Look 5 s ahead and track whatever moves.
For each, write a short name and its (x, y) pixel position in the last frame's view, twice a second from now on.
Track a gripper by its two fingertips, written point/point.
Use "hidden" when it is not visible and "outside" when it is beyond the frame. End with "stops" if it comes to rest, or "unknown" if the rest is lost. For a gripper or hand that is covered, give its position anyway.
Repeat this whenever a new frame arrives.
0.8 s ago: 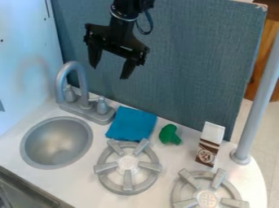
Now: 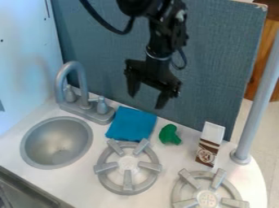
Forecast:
brown and white milk carton: (210, 145) (210, 145) (210, 145) (210, 145) (210, 145) (211, 144) (215, 143) (210, 139) (185, 113) (170, 117) (163, 141)
black robot gripper: (132, 96)/(159, 109) (161, 113)/(187, 125) (178, 112)/(205, 122) (191, 115)/(218, 126) (198, 121)/(225, 132) (204, 125)/(230, 136) (205, 129)/(231, 139) (201, 125)/(224, 134) (170, 99)/(197, 105) (154, 102)/(181, 108) (148, 124)/(174, 134)

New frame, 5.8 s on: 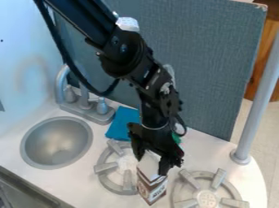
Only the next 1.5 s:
brown and white milk carton: (152, 179) (147, 183) (147, 186) (149, 189)
black robot gripper: (139, 160)/(162, 175) (136, 165)/(159, 181) (136, 169)/(160, 186) (139, 171)/(164, 192)

